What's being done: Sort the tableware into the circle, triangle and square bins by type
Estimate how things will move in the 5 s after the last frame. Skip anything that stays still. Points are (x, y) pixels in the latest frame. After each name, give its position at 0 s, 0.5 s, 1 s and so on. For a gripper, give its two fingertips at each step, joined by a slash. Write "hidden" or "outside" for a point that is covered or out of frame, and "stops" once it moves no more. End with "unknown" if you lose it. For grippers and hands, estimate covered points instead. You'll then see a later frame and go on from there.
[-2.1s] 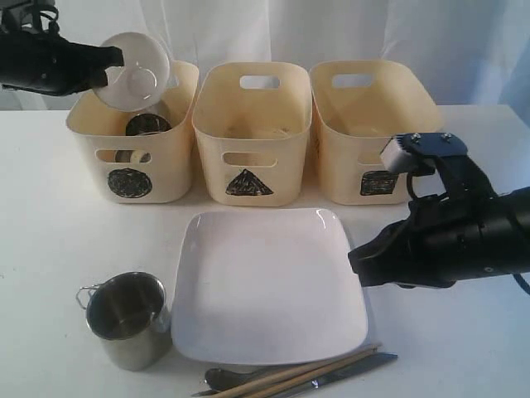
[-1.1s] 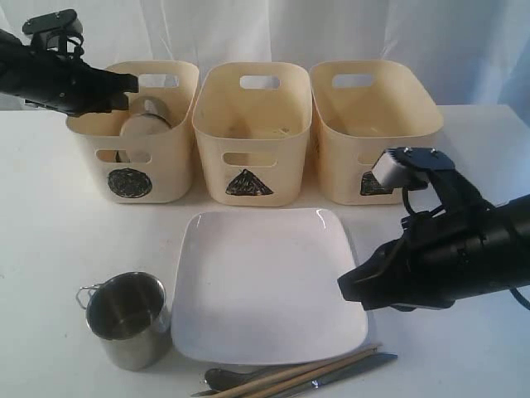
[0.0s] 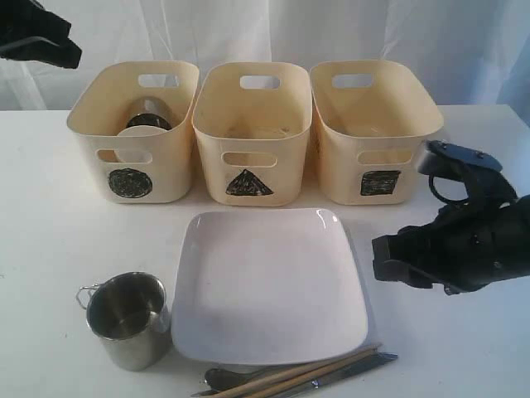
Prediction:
white square plate: (269, 286) (269, 286) (269, 286) (264, 285) (265, 284) (271, 263) (278, 238) (286, 184) (354, 90) (399, 45) (407, 47)
left gripper: (79, 57)/(69, 35) (53, 144)/(49, 153) (45, 142)/(41, 153) (44, 138)/(41, 149) (44, 136)/(41, 148) stops
right gripper: (374, 247)/(376, 272) (368, 265)/(372, 298) (348, 263)/(344, 300) (342, 264)/(340, 304) (340, 259)/(342, 299) (350, 233)/(350, 268) (361, 202)/(359, 232) (386, 158)/(376, 180) (439, 58)/(448, 80) (462, 8)/(496, 37) (446, 9)/(481, 32)

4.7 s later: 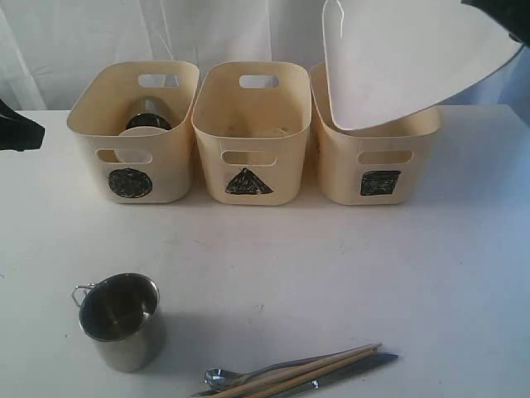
white square plate: (412, 40) (403, 52) (385, 63) (382, 81) (388, 90) stops
wooden chopstick: (291, 372) (291, 372) (291, 372) (291, 372) (291, 372) (291, 372) (291, 372) (291, 372) (274, 362) (266, 350) (264, 349)
wooden chopstick: (293, 382) (293, 382) (293, 382) (293, 382) (293, 382) (293, 382) (293, 382) (291, 382) (280, 375) (280, 366) (282, 367)
steel spoon: (280, 367) (280, 367) (280, 367) (280, 367) (280, 367) (280, 367) (280, 367) (280, 367) (268, 354) (260, 343) (259, 342)
steel fork: (257, 387) (257, 387) (257, 387) (257, 387) (257, 387) (257, 387) (257, 387) (257, 387) (252, 384) (251, 379) (250, 379)
steel table knife: (319, 382) (319, 382) (319, 382) (319, 382) (319, 382) (319, 382) (318, 383) (316, 383) (305, 376) (307, 364) (306, 362)
right gripper: (464, 2)/(509, 36) (434, 15)/(462, 29) (402, 24)/(423, 29) (389, 14)/(407, 17) (361, 171)/(385, 187) (338, 348)/(360, 361) (329, 389)/(343, 396) (319, 385)/(329, 396) (299, 344)/(314, 357) (288, 323)/(307, 337) (286, 336)/(307, 349)

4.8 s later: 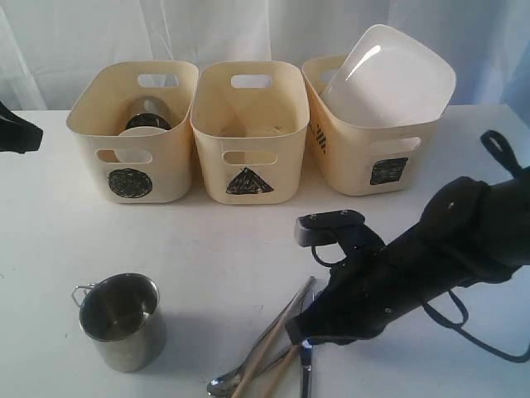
left gripper: (41, 133)/(37, 147) (41, 133)/(37, 147) (41, 133)/(37, 147) (41, 133)/(37, 147) (43, 147)/(39, 160) (45, 161)/(40, 173) (104, 179)/(99, 194) (161, 300)/(200, 281) (224, 366)/(258, 337) (250, 375)/(267, 350) (251, 368)/(263, 342)
right gripper: (288, 328)/(309, 342) (282, 347)/(303, 360) (276, 365)/(297, 379) (270, 384)/(291, 396) (256, 348)/(285, 366) (243, 312)/(279, 334) (268, 240)/(294, 247) (348, 242)/(345, 268) (412, 306)/(418, 354) (422, 334)/(426, 379) (422, 335)/(426, 379)

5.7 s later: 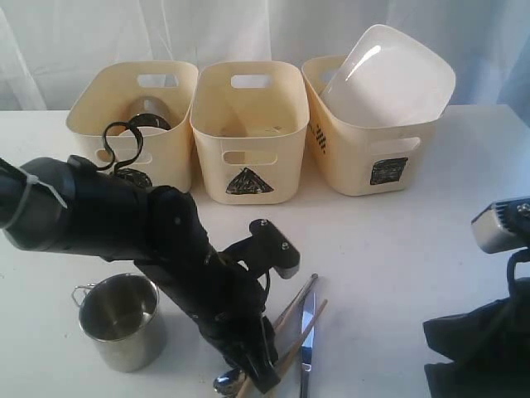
wooden chopstick: (267, 347) (268, 347) (268, 347) (268, 347) (268, 347) (271, 323) (275, 300) (256, 209) (232, 102) (216, 42) (205, 12)
wooden chopstick: (285, 367) (295, 375) (301, 379) (301, 379) (301, 379) (304, 380) (308, 382) stops
steel spoon: (263, 339) (259, 330) (256, 324) stops
steel fork: (251, 384) (251, 386) (251, 387) (251, 387) (251, 387) (248, 382) (245, 378) stops
steel table knife: (306, 362) (317, 367) (324, 370) (324, 370) (324, 370) (328, 373) (331, 376) stops
left gripper: (268, 387)/(273, 361) (268, 388)/(271, 359) (268, 388)/(271, 359) (270, 388)/(273, 361) (272, 389)/(274, 362) (275, 366)/(278, 335) (279, 344)/(281, 308) (264, 257)/(262, 217) (251, 156)/(238, 110) (247, 90)/(231, 52) (242, 40)/(232, 33)

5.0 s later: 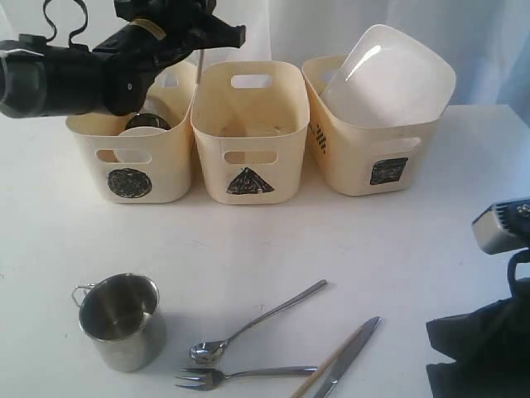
steel mug: (122, 322) (122, 322) (122, 322) (122, 322) (122, 322) (122, 322) (122, 322) (117, 321) (111, 321) stops
wooden chopstick: (205, 12) (238, 116) (251, 158) stops
left gripper: (242, 40)/(232, 33) (251, 73)/(238, 54) (212, 107)/(209, 92) (136, 161)/(145, 153) (93, 209)/(112, 201) (92, 233)/(113, 221) (108, 262)/(122, 239) (116, 294)/(129, 273) (126, 290)/(136, 274) (124, 292)/(134, 274) (109, 292)/(122, 275)
right gripper: (428, 332)/(428, 380) (428, 332)/(429, 380) (428, 332)/(429, 380) (432, 341)/(431, 386) (436, 350)/(434, 393) (439, 357)/(437, 396) stops

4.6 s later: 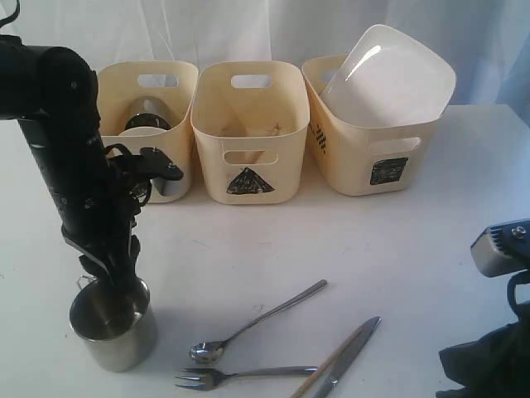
steel mug: (113, 323) (113, 323) (113, 323) (113, 323) (113, 324) (122, 318) (152, 243) (145, 71) (127, 65) (134, 114) (145, 136)
left gripper: (123, 292)/(133, 274) (106, 292)/(119, 275) (105, 292)/(122, 277) (104, 297)/(122, 282) (105, 304)/(124, 289) (109, 303)/(129, 285) (121, 249)/(137, 227) (115, 108)/(128, 83) (114, 100)/(122, 77) (122, 114)/(117, 93) (112, 99)/(110, 84)
right gripper: (441, 361)/(438, 396) (441, 361)/(438, 396) (440, 361)/(438, 396) (440, 361)/(437, 396) (440, 361)/(437, 396) (440, 361)/(437, 396) (440, 361)/(437, 396) (439, 361)/(437, 396) (437, 363)/(434, 396) (435, 370)/(433, 396) (434, 373)/(433, 396)

